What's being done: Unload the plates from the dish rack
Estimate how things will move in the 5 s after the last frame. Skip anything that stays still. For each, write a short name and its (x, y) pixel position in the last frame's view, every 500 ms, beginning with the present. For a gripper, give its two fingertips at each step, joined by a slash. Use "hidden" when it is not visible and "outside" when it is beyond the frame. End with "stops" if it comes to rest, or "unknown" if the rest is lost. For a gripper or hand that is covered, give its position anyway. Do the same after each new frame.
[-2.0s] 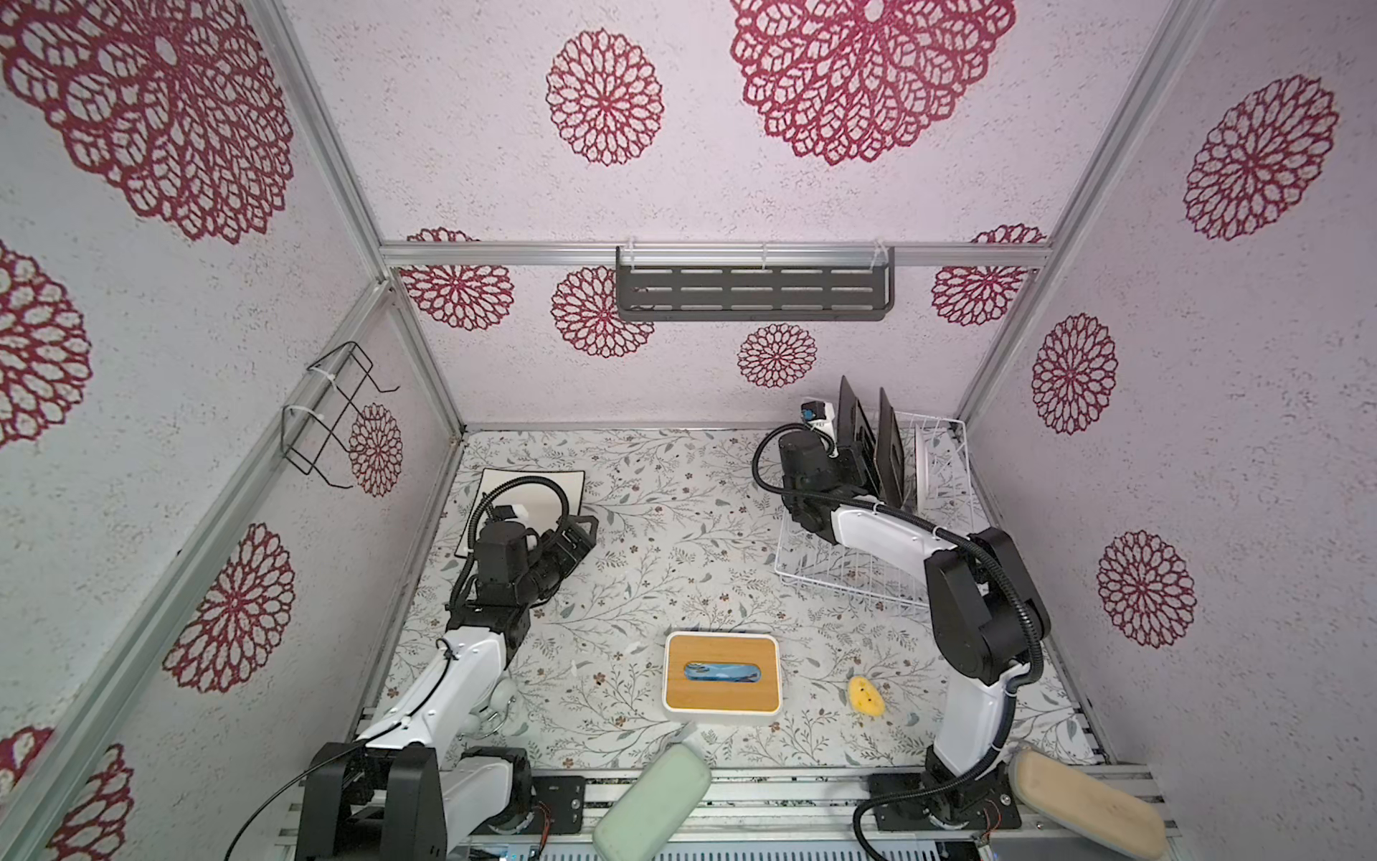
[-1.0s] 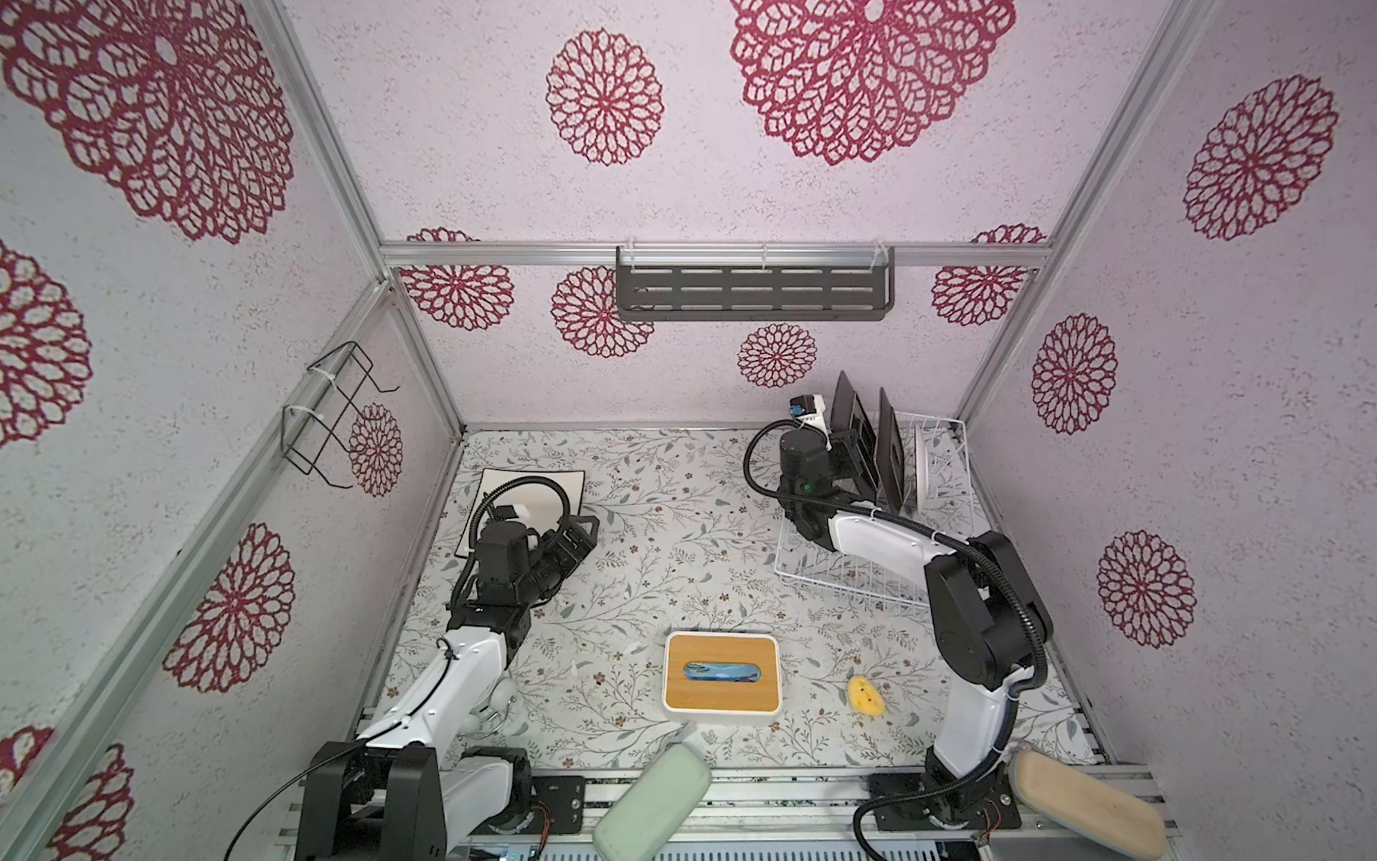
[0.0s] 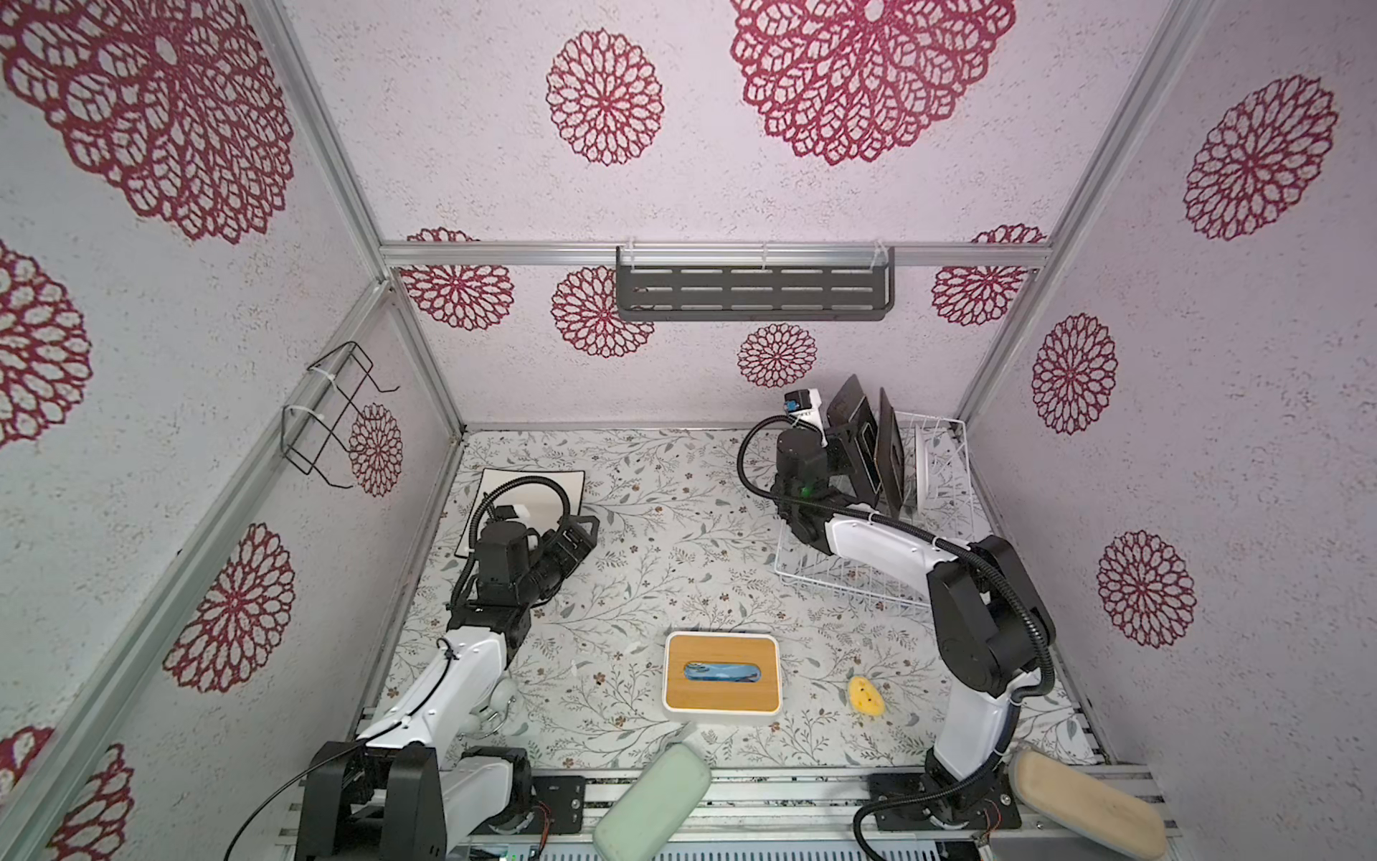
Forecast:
square floral plate: (854, 439) (852, 448) (841, 452) (835, 454) (817, 456) (812, 447) (797, 443) (756, 448) (714, 474) (704, 479) (694, 482)
robot's left gripper: (571, 554)/(598, 521) (571, 554)/(598, 521) (571, 554)/(598, 520) (569, 551)/(596, 518) (568, 553)/(596, 520) (568, 554)/(596, 520) (565, 516)/(592, 481) (567, 503)/(591, 465) (581, 495)/(593, 456) (589, 503)/(595, 463) (594, 507)/(599, 467)
robot's right gripper: (848, 426)/(854, 425) (843, 428)/(849, 427) (830, 429)/(836, 428) (824, 424)/(830, 423) (806, 426)/(811, 425) (812, 414)/(819, 414) (809, 407)/(817, 407) (784, 415)/(791, 417) (750, 450)/(756, 453) (748, 461)/(751, 464) (746, 475)/(749, 478)

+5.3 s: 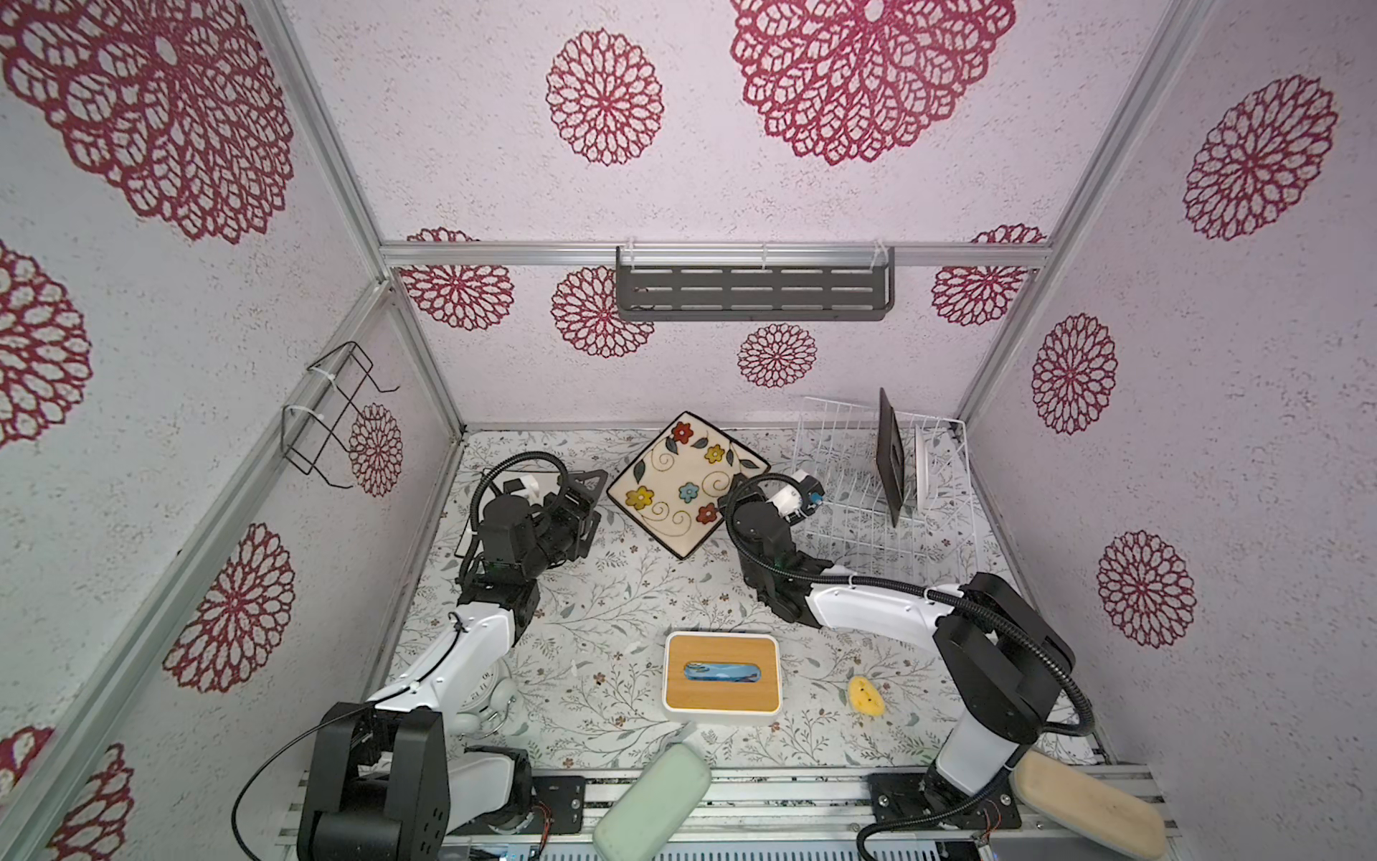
square floral plate: (688, 484) (673, 493) (669, 491) (663, 486) (655, 481) (648, 479) (646, 476) (645, 477) (635, 479) (612, 480) (582, 481)
robot's left gripper: (599, 514)/(606, 474) (610, 520)/(618, 479) (616, 515)/(623, 478) (618, 507)/(623, 484) (619, 504)/(622, 488) (620, 502)/(622, 490) (620, 496)/(621, 490) (620, 495)/(621, 489) (611, 497)/(611, 491) (584, 499)/(584, 492) (563, 506)/(563, 499)
robot's right gripper: (738, 475)/(740, 479) (722, 486)/(724, 490) (719, 488)/(721, 492) (709, 484)/(710, 488) (705, 480)/(706, 485) (699, 479)/(700, 483) (697, 477)/(698, 482) (695, 463)/(698, 482) (692, 449)/(695, 483) (697, 440)/(696, 475) (696, 438)/(700, 472)

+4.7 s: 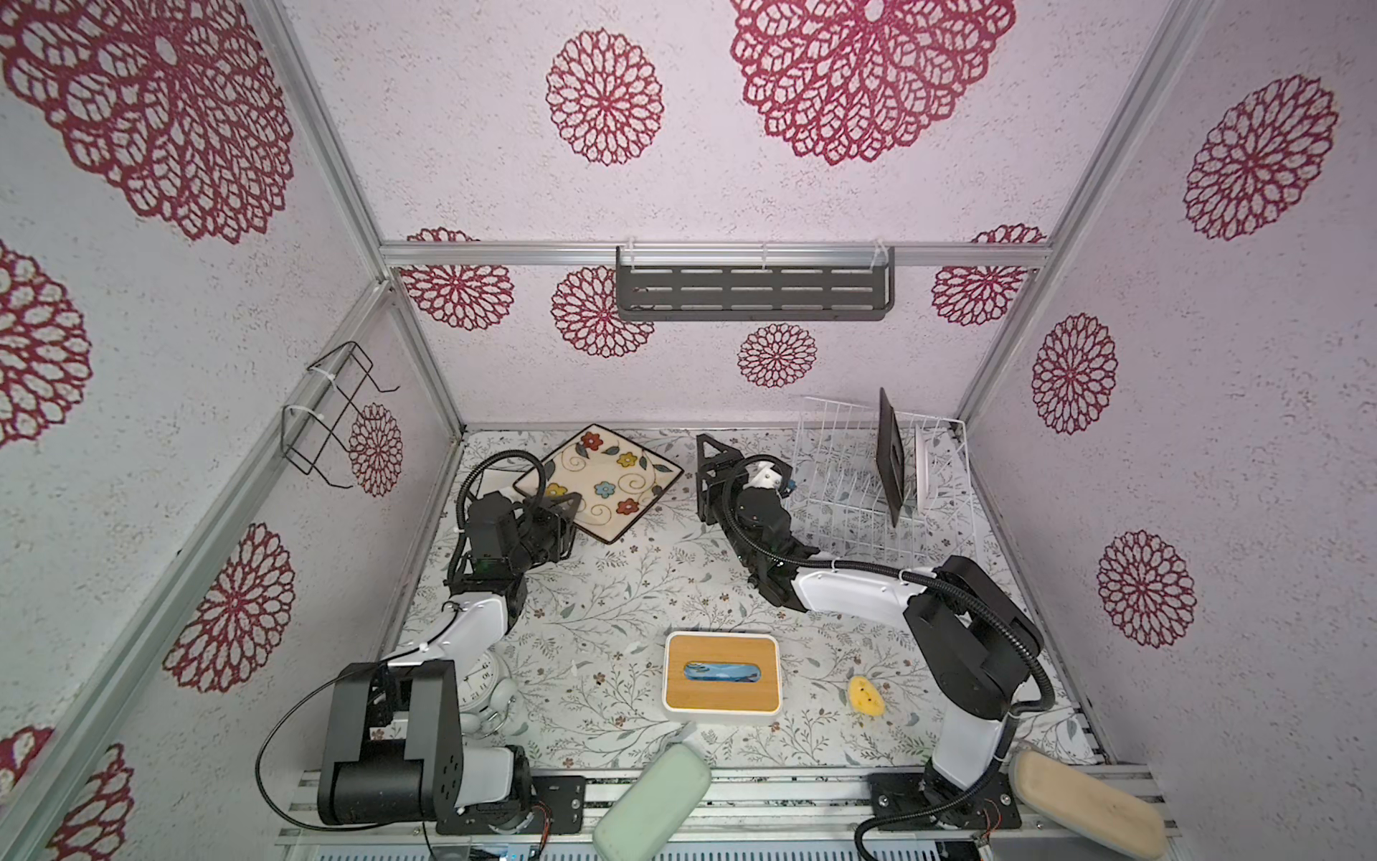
square floral plate: (602, 482) (568, 480) (545, 484) (531, 510) (519, 517) stops
robot's left gripper: (577, 501)/(577, 495) (549, 503)/(549, 496) (528, 507)/(528, 500) (516, 534)/(516, 527) (502, 540)/(501, 533) (505, 544)/(504, 537) (504, 545)/(503, 538) (504, 545)/(503, 538) (503, 537)/(500, 518) (508, 548)/(504, 519) (509, 554)/(507, 520)
robot's right gripper: (700, 437)/(700, 471) (695, 435)/(702, 467) (674, 440)/(699, 464) (666, 464)/(698, 482) (662, 476)/(698, 491) (662, 478)/(699, 492) (663, 473)/(700, 487) (660, 466)/(697, 480) (652, 457)/(689, 471) stops

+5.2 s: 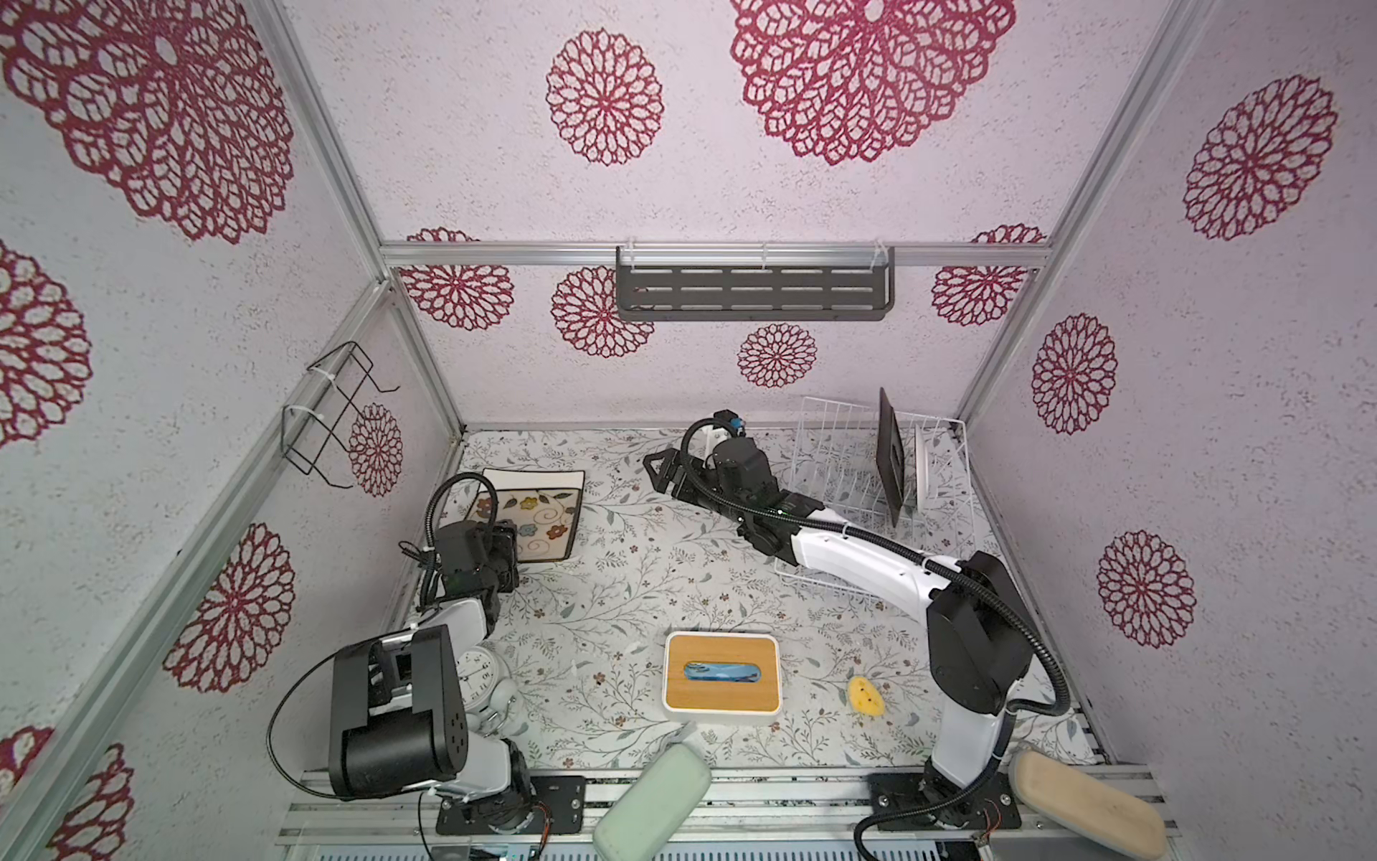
robot's left gripper: (510, 556)/(508, 521) (513, 556)/(511, 519) (518, 557)/(516, 519) (520, 541)/(519, 503) (519, 543)/(519, 504) (517, 548)/(520, 508) (511, 546)/(516, 505) (504, 535)/(508, 494) (492, 536)/(502, 495) (480, 533)/(505, 494) (550, 520)/(578, 499)
robot's right gripper: (646, 460)/(683, 474) (642, 462)/(679, 476) (640, 466)/(676, 480) (640, 466)/(677, 480) (640, 466)/(677, 480) (640, 466)/(677, 480) (641, 469)/(678, 483) (641, 469)/(678, 483) (642, 472)/(679, 486) (638, 488)/(674, 503) (672, 496)/(707, 514)

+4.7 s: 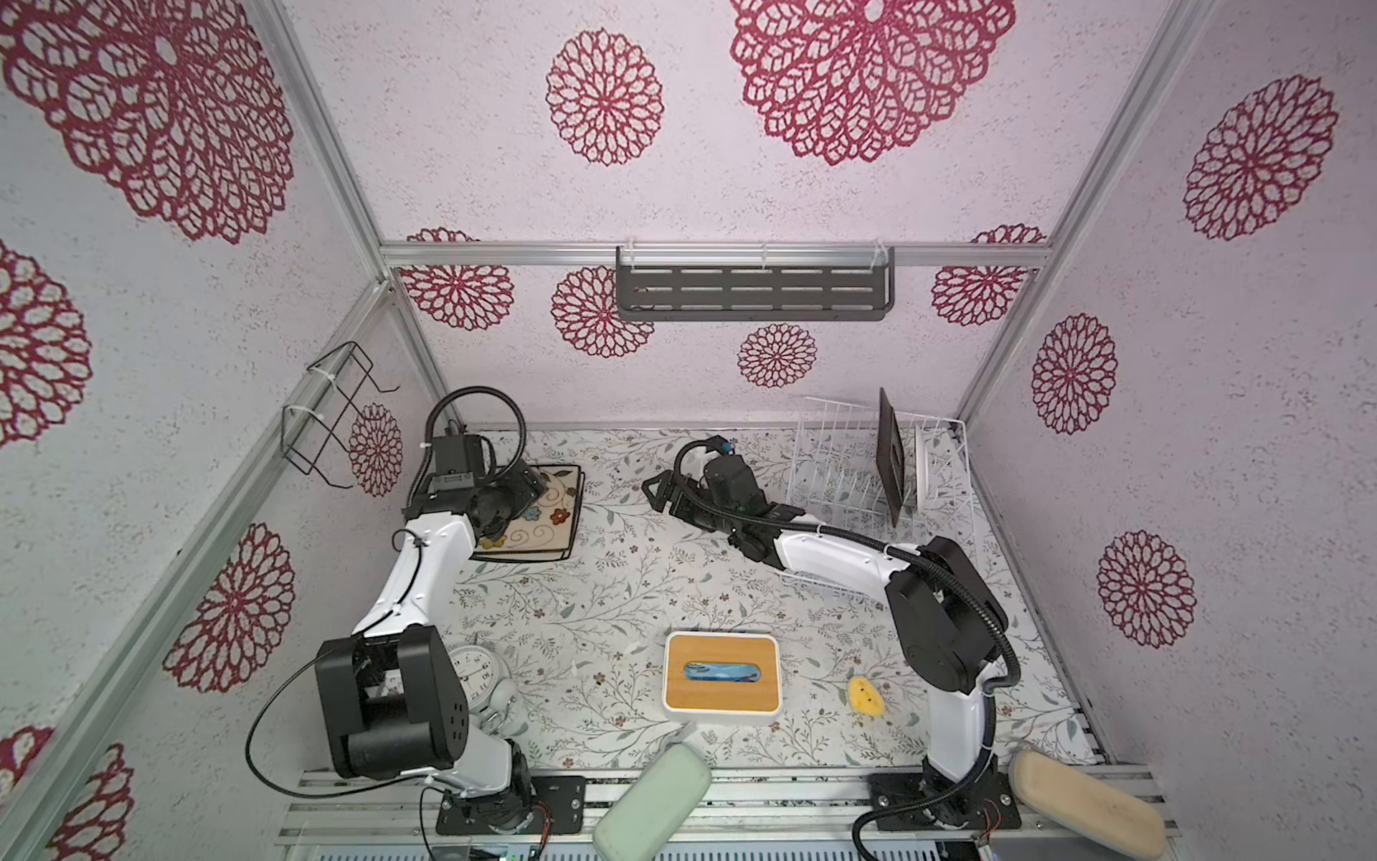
robot's left gripper: (509, 514)/(541, 481) (571, 527)/(598, 510) (584, 540)/(612, 527) (578, 546)/(608, 532) (561, 519)/(595, 501) (462, 523)/(498, 509) (441, 535)/(483, 518) (434, 542)/(476, 517) (445, 551)/(483, 521) stops
robot's right gripper: (644, 485)/(680, 501) (678, 489)/(712, 507) (678, 485)/(712, 504) (678, 485)/(712, 503) (678, 485)/(712, 503) (666, 477)/(700, 494) (648, 494)/(683, 509) (650, 498)/(687, 512) (652, 498)/(690, 511) (652, 497)/(690, 510) (622, 499)/(657, 510)

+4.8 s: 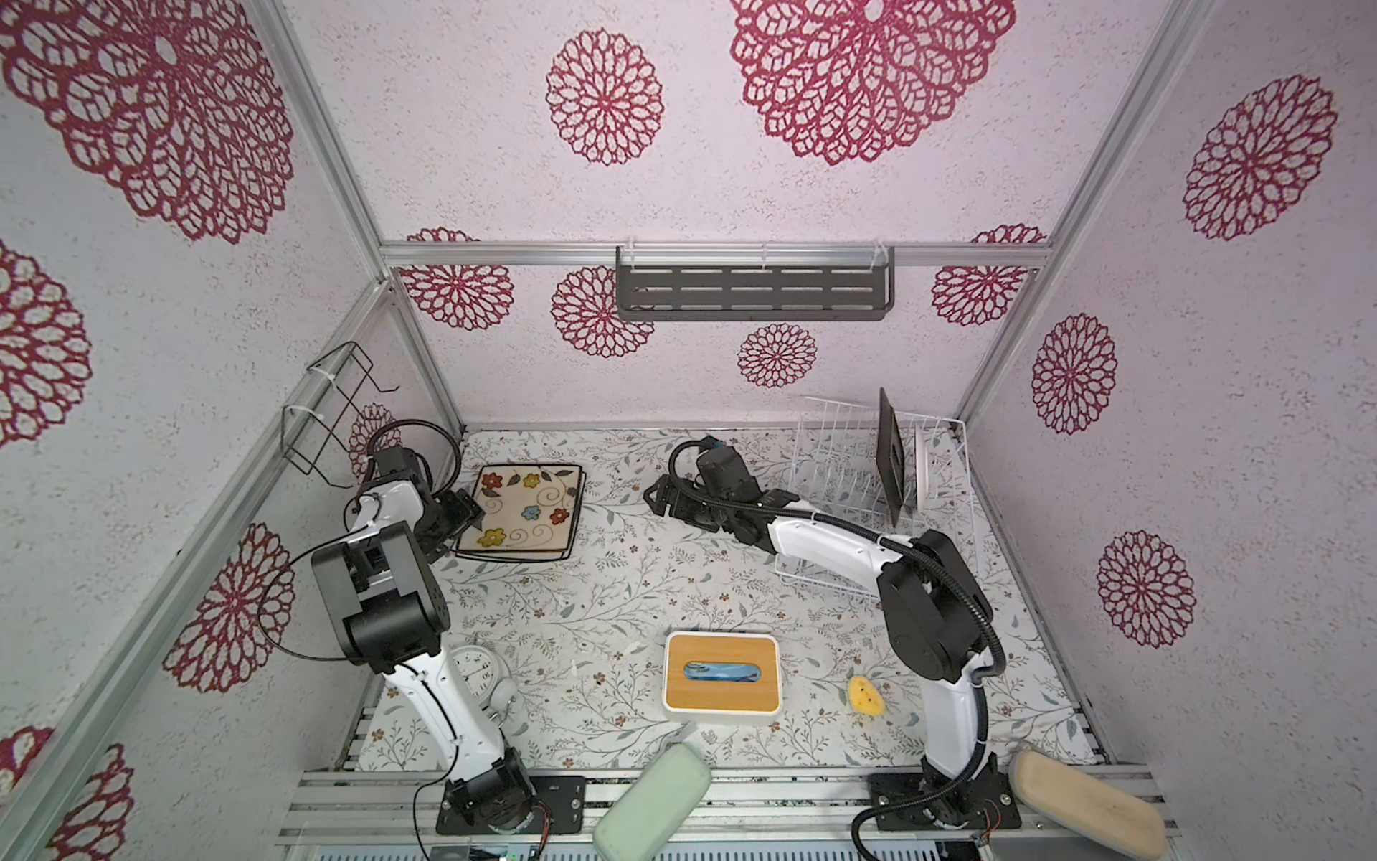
robot's left gripper: (450, 548)/(482, 517) (451, 546)/(483, 515) (466, 505)/(507, 481) (546, 456)/(584, 445) (560, 458)/(597, 448) (570, 454)/(605, 444) (576, 457)/(609, 446) (584, 449)/(620, 440) (595, 458)/(633, 450) (598, 485)/(638, 482) (587, 474)/(628, 473)
robot's right gripper: (644, 497)/(680, 509) (613, 518)/(645, 527) (639, 520)/(670, 531) (664, 502)/(695, 515) (664, 502)/(695, 514) (664, 502)/(695, 515) (664, 502)/(695, 514) (668, 504)/(700, 517) (687, 495)/(719, 509) stops

